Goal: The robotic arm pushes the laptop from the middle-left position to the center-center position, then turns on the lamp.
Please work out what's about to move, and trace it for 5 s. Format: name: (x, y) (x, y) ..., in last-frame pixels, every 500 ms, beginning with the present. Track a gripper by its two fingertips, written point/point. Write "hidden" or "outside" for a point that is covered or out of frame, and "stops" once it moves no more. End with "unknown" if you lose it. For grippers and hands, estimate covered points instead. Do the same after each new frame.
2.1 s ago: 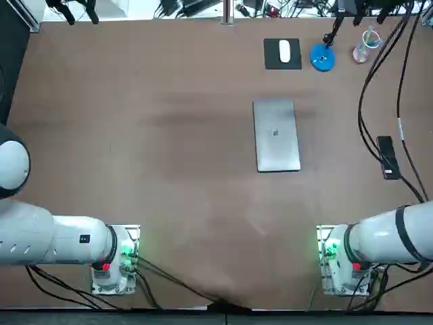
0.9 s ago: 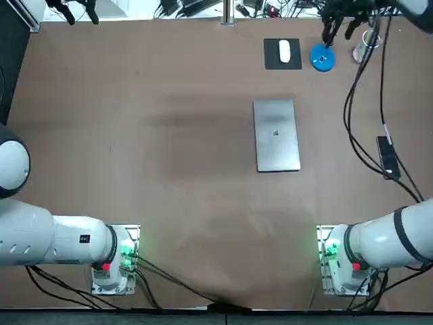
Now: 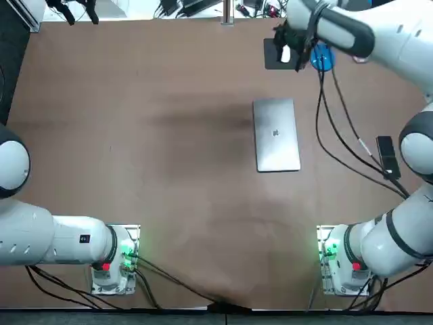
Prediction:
closed silver laptop: (276, 135) (276, 135) (276, 135) (276, 135) (280, 135) (285, 134) (290, 134) (299, 133) (309, 133) (319, 132) (322, 132)
right gripper: (279, 62)/(297, 72) (260, 83)/(272, 101) (256, 99)/(264, 117) (252, 115)/(256, 133) (255, 121)/(257, 139) (261, 122)/(263, 140) (268, 122)/(270, 141) (277, 122)/(279, 142) (287, 122)/(289, 142) (297, 122)/(300, 142) (300, 122)/(302, 142)

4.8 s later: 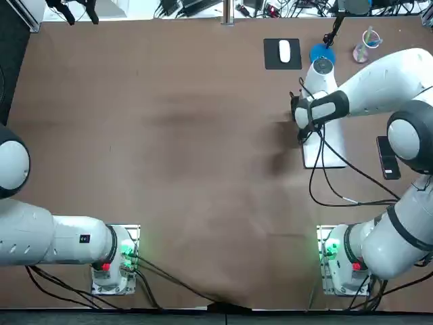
right gripper: (299, 122)/(301, 142) (301, 121)/(304, 142) (299, 107)/(303, 124) (296, 79)/(301, 94) (306, 65)/(311, 75) (314, 61)/(317, 66) (319, 61)/(321, 63) stops

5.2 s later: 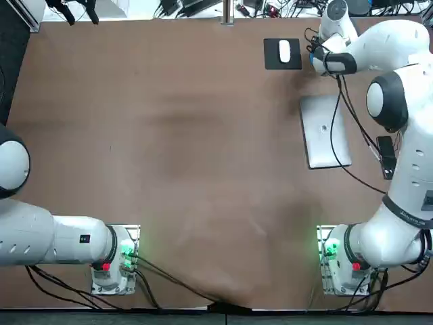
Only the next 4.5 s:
right gripper: (321, 60)/(323, 61) (321, 60)/(323, 61) (321, 60)/(323, 61) (319, 59)/(321, 60) (313, 57)/(315, 58) (306, 54)/(308, 56) (303, 50)/(308, 53) (312, 42)/(324, 47) (328, 32)/(344, 34) (343, 25)/(364, 26)

